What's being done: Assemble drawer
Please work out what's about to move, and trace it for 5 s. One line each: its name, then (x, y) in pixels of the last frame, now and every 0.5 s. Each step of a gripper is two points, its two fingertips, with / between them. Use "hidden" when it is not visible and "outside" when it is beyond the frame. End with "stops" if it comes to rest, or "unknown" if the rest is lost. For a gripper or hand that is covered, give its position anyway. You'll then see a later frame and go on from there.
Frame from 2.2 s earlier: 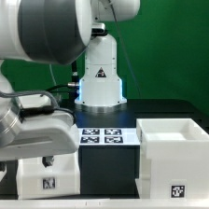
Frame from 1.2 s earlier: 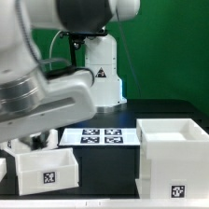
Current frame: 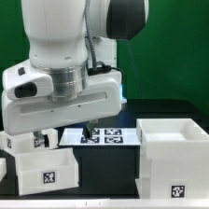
white drawer with knob: (47, 171) (47, 171) (47, 171) (46, 171) (41, 171) (40, 171) (40, 171) (40, 171) (40, 170) (39, 167) (40, 165)
gripper: (48, 145)/(83, 138) (55, 153)/(88, 148) (50, 157)/(84, 152) (38, 159)/(74, 158) (33, 159)/(69, 158) (33, 160)/(68, 159) (42, 162)/(77, 160) (49, 164)/(83, 161) (64, 162)/(68, 162) (66, 160)/(68, 160) (63, 154)/(65, 154)

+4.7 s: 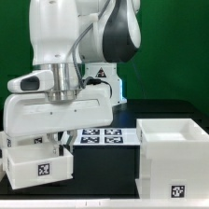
white drawer with knob: (39, 165) (42, 165) (59, 163) (73, 160) (82, 158) (84, 159) (79, 169) (93, 174) (104, 175) (115, 176) (122, 179)
gripper: (62, 155)/(63, 154) (65, 155)/(67, 154) (89, 150)/(90, 149) (90, 152)/(91, 151) (97, 151)/(98, 151) (98, 150)/(99, 150) (78, 150)/(79, 149) (102, 156)/(102, 155) (102, 157)/(102, 156) (111, 159)/(111, 158) (116, 163)/(116, 162)

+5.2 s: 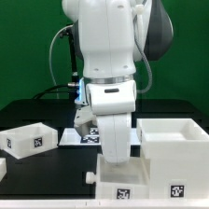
white drawer with knob: (123, 182) (126, 182) (133, 182) (132, 183) (132, 183) (132, 183) (138, 182) (160, 182) (166, 182) stops
gripper: (117, 165)/(117, 164) (119, 166)/(118, 165) (123, 166)/(123, 165) (124, 167)/(123, 165) (107, 162)/(105, 148) (85, 183)/(87, 164) (96, 187)/(98, 168) (119, 180)/(119, 163) (123, 180)/(122, 162) (119, 180)/(120, 162) (105, 171)/(109, 155)

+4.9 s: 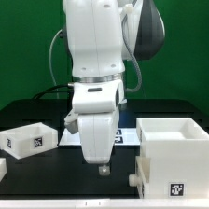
white drawer with knob: (28, 140) (28, 140) (28, 140) (28, 140) (28, 140) (28, 140) (28, 140) (28, 140) (28, 139) (28, 139) (34, 135)
gripper: (105, 171)/(109, 155) (105, 171)/(109, 155) (78, 129)/(92, 122) (78, 130)/(92, 122) (48, 112)/(68, 108) (46, 117)/(66, 113) (38, 125)/(60, 119) (31, 129)/(54, 123) (29, 135)/(52, 128) (33, 135)/(48, 130) (41, 131)/(42, 131)

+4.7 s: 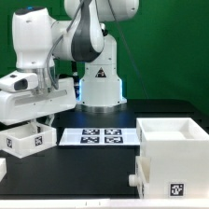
white drawer with knob: (28, 139) (39, 133) (42, 132) (68, 134) (80, 136) (103, 150) (103, 151) (113, 151) (118, 153) (121, 155) (121, 156)
gripper: (37, 134)/(45, 131) (46, 127)/(47, 126) (51, 124)/(52, 123) (74, 123)/(74, 123) (82, 127)/(83, 126) (94, 139)/(94, 138) (96, 141)/(96, 140) (110, 140)/(110, 139) (113, 142)/(113, 141) (118, 145)/(118, 144) (118, 145)/(118, 144)

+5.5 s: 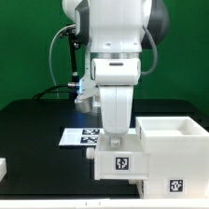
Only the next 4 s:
white drawer with knob: (121, 156) (124, 157) (137, 157) (135, 160) (135, 160) (135, 160) (140, 159) (159, 159) (165, 160)
gripper: (115, 145)/(114, 145) (112, 147)/(112, 146) (127, 146)/(127, 145) (127, 147)/(126, 143) (110, 131)/(108, 121) (90, 154)/(91, 140) (99, 160)/(100, 146) (117, 158)/(116, 144) (123, 157)/(122, 144)

